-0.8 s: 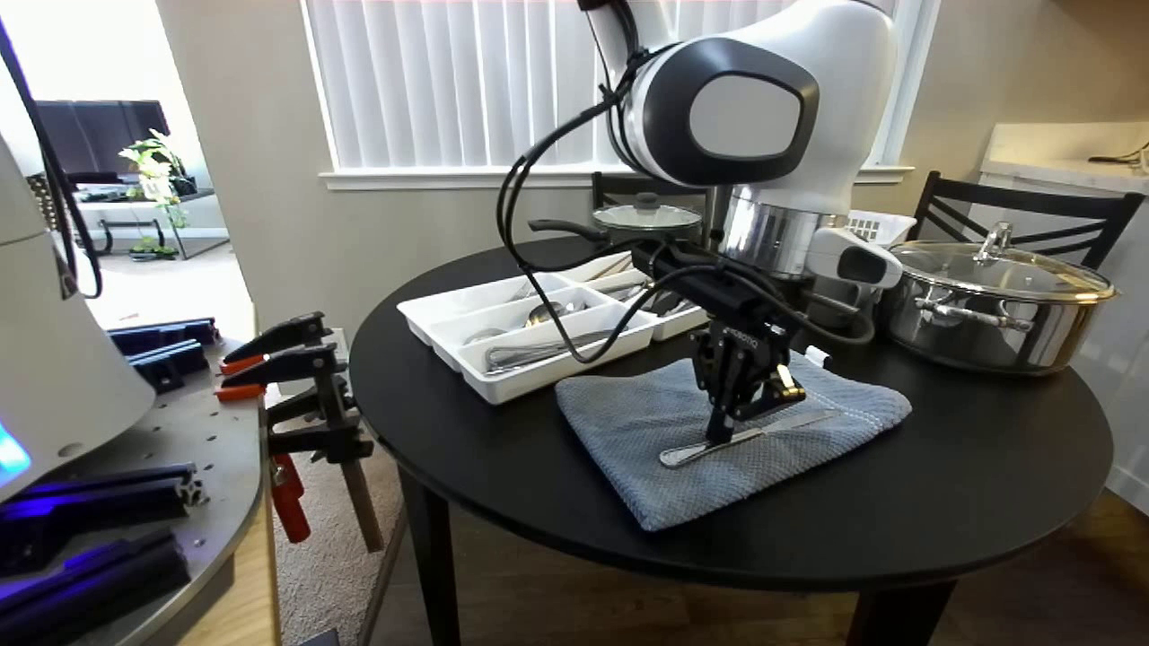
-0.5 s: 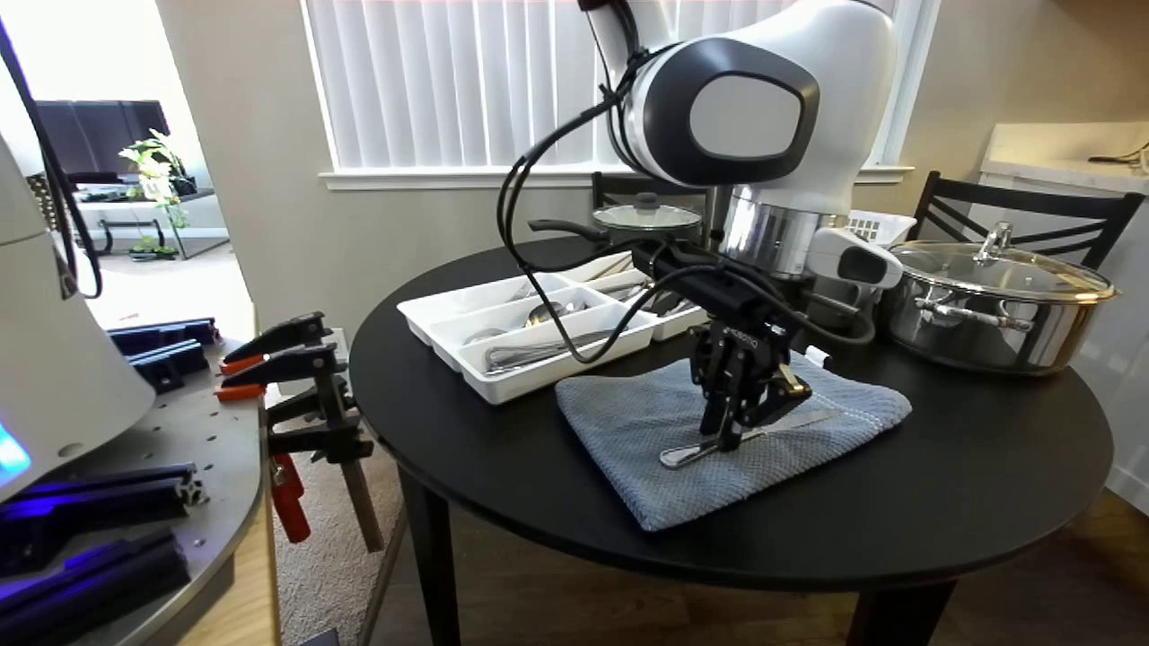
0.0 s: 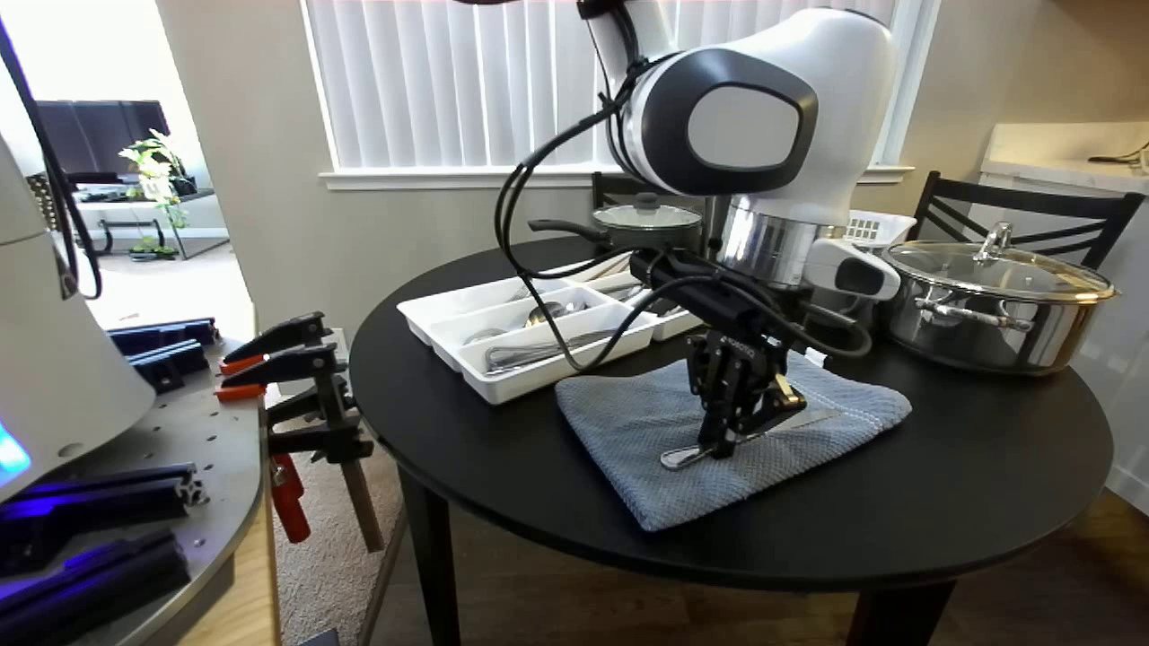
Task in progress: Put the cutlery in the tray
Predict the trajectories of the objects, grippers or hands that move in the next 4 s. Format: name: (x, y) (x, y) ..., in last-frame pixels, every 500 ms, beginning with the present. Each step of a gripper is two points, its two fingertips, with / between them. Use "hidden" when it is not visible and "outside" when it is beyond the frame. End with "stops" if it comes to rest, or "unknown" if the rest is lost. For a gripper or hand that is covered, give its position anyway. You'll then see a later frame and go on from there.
silver table knife: (747, 438) (747, 438) (704, 386) (659, 331) (600, 303) (557, 307) (550, 333) (551, 346) (551, 346)
gripper: (721, 457)/(709, 445) (720, 455)/(711, 447) (740, 406)/(731, 400) (660, 340)/(652, 335) (576, 313)/(569, 308) (527, 316)/(521, 310) (534, 323)/(517, 306) (554, 328)/(517, 295) (556, 328)/(517, 294)

